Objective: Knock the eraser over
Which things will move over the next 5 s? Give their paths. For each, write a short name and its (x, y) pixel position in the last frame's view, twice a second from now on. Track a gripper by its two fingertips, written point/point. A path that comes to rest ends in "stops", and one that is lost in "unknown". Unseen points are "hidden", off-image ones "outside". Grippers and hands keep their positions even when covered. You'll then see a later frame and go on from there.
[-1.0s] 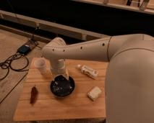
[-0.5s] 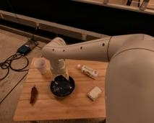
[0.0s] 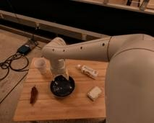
robot's right gripper: (54, 82)/(69, 80) (54, 81)/(69, 80) (54, 81)/(69, 80) (54, 81)/(69, 80) (54, 81)/(69, 80) (54, 81)/(69, 80) (54, 82)/(69, 80) (54, 81)/(69, 80) (63, 77)/(77, 76) (70, 73)/(82, 72) (70, 69)/(81, 68)

